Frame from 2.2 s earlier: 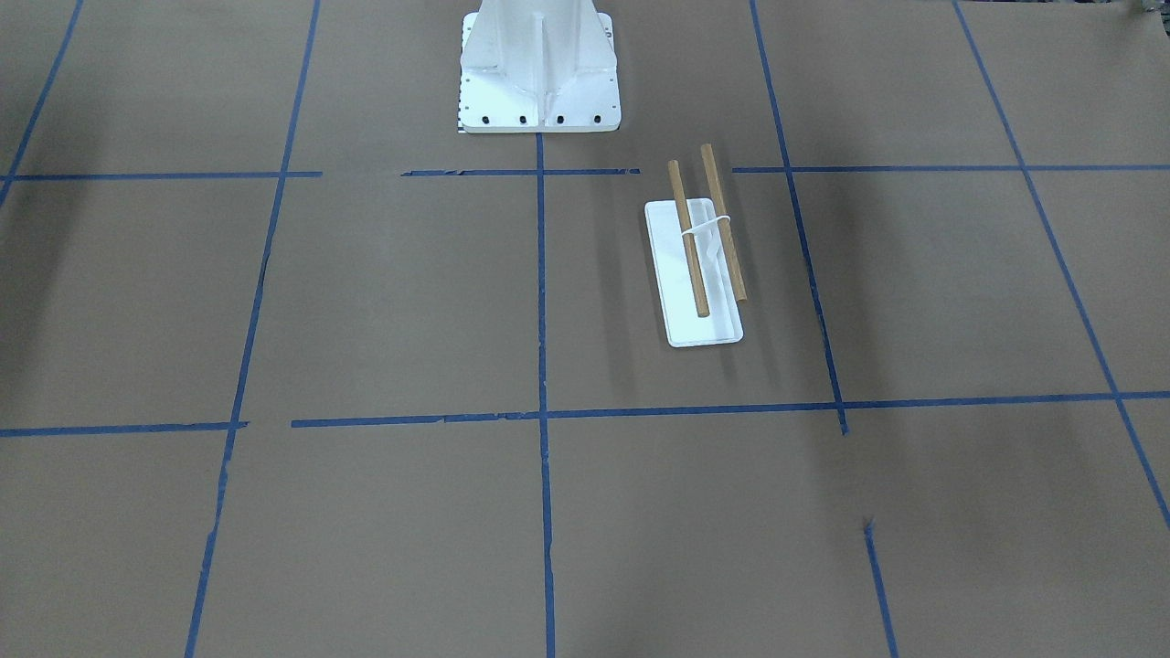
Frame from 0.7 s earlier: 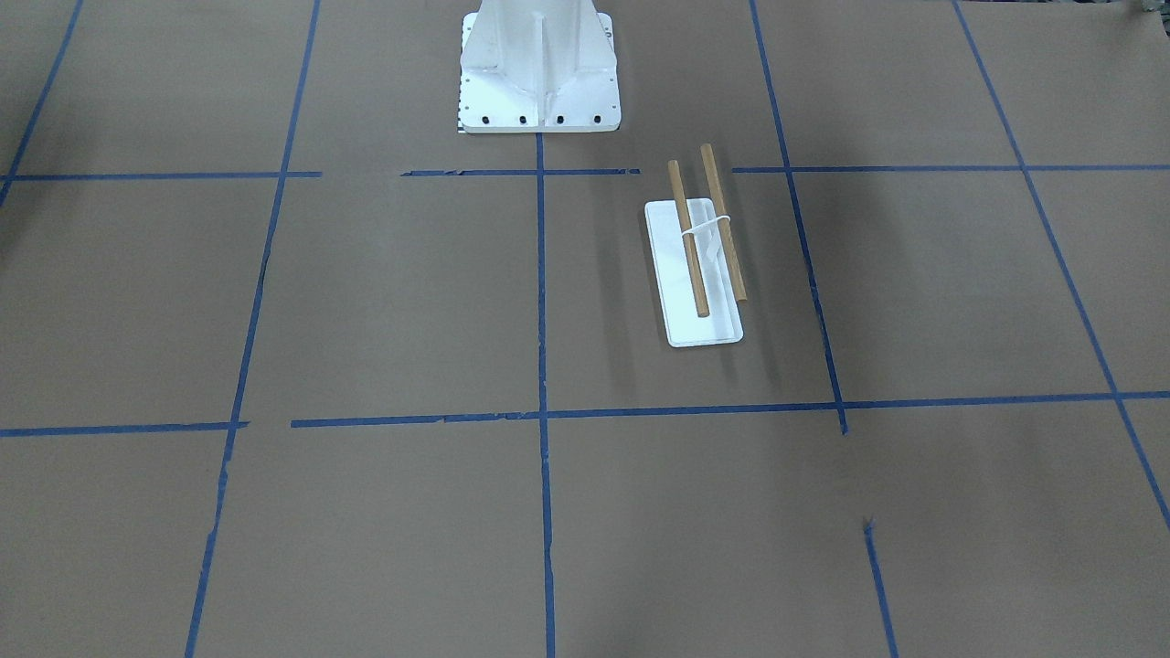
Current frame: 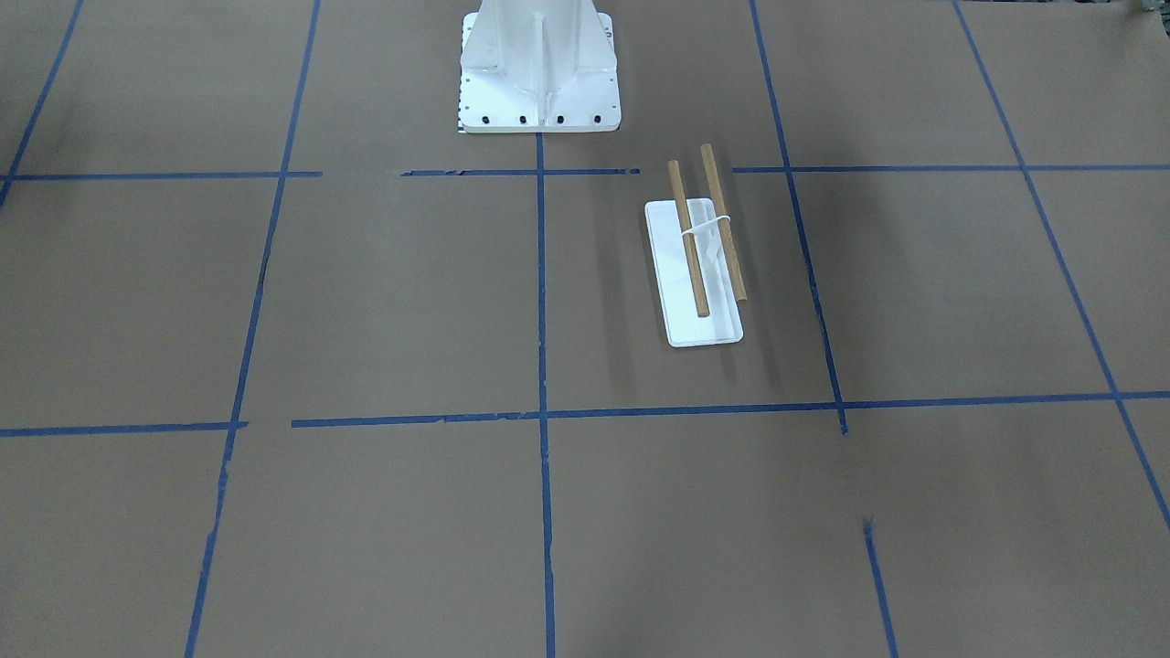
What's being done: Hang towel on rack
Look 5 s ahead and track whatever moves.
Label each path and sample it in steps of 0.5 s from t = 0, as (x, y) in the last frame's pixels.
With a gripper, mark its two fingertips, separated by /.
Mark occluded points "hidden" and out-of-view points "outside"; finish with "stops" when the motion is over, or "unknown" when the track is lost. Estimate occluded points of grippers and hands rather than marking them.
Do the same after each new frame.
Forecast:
purple towel: hidden hidden hidden hidden hidden hidden hidden (186, 411) (260, 384) (383, 338) (505, 292)
robot's left gripper: outside outside outside outside outside outside outside (1127, 328)/(1055, 305) (856, 330)/(798, 310) (721, 294)/(666, 283) (625, 280)/(568, 274)
robot's right gripper: outside outside outside outside outside outside outside (125, 375)/(121, 378) (377, 289)/(373, 292) (487, 241)/(483, 243) (507, 220)/(503, 223)

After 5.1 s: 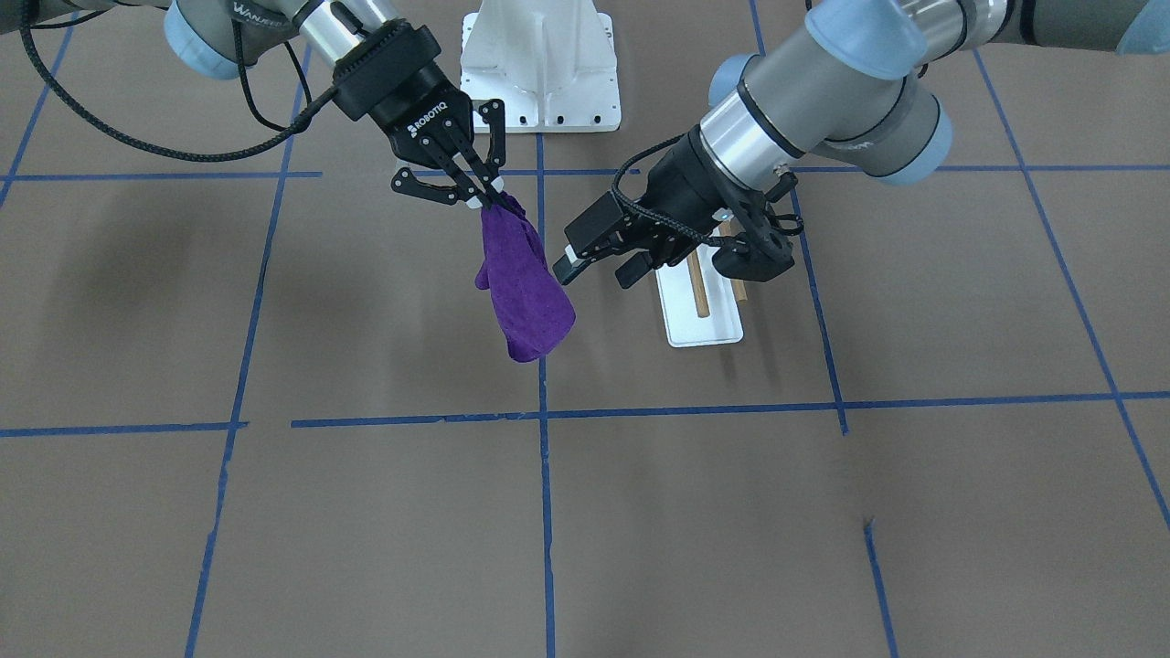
purple towel: (523, 285) (526, 272) (525, 268) (523, 265) (525, 294) (541, 289) (565, 262) (594, 241) (660, 250) (709, 251) (735, 245)
robot's left gripper: (617, 282)/(560, 276) (596, 290)/(537, 288) (578, 288)/(523, 285) (546, 290)/(540, 289) (533, 280)/(531, 280) (523, 251)/(521, 251) (546, 229)/(545, 229) (583, 191)/(581, 191) (685, 210)/(684, 210) (791, 226)/(790, 227) (812, 221)/(811, 222)
robot's right gripper: (508, 217)/(505, 220) (512, 202)/(509, 204) (512, 200)/(509, 203) (511, 200)/(508, 203) (509, 179)/(487, 197) (369, 163)/(303, 208) (186, 207)/(109, 231) (79, 222)/outside outside outside outside

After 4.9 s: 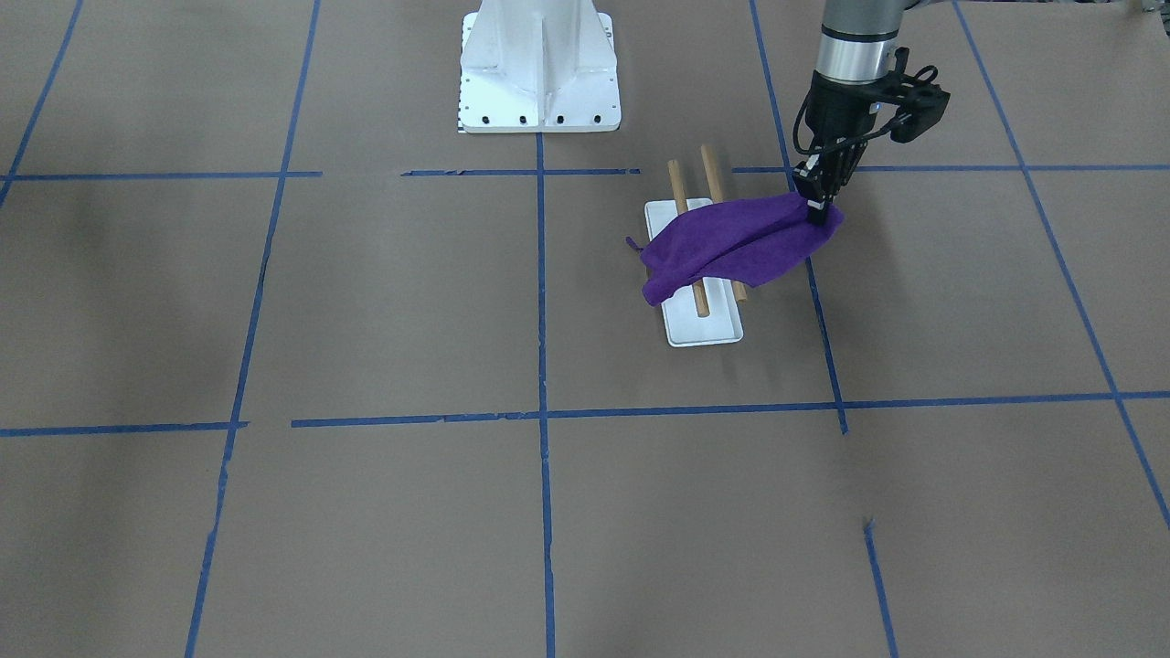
purple towel: (737, 245) (726, 247) (715, 249) (704, 250) stops
robot's left gripper: (815, 222)/(814, 223) (818, 211)/(795, 221) (913, 214)/(850, 227) (1131, 269)/(1047, 268) outside outside outside outside stops

